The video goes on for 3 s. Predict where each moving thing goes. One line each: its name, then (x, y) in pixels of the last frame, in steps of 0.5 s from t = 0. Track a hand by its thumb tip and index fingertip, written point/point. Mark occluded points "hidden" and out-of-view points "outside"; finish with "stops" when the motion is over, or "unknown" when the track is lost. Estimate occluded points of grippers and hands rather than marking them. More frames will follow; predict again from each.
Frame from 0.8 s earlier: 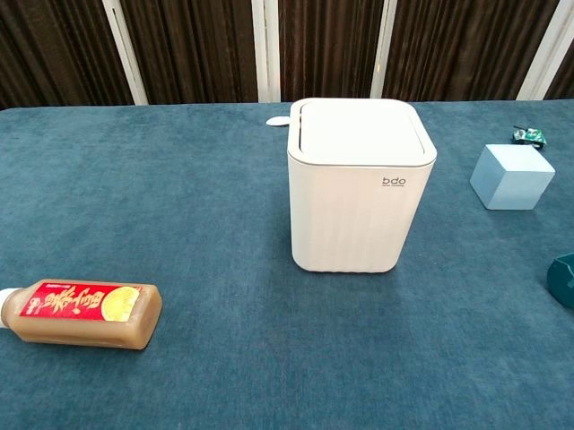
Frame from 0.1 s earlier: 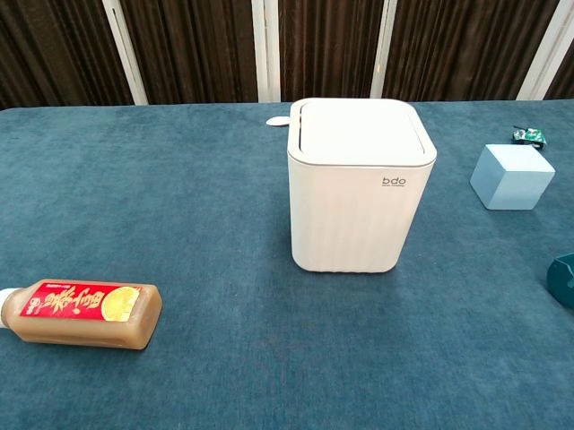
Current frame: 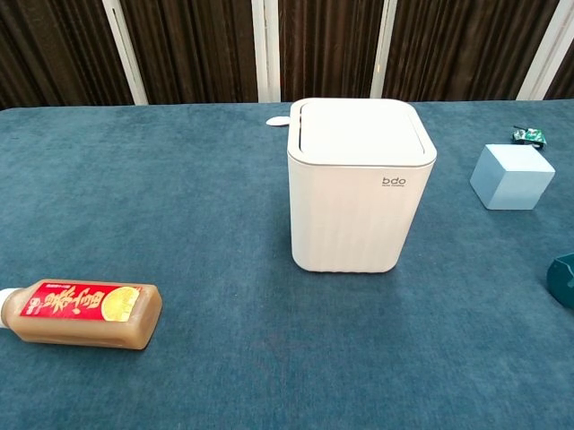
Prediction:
right robot hand: outside outside outside (524, 153)/(441, 113) (485, 161)/(405, 122) (451, 177)/(373, 140) (447, 185)/(370, 149)

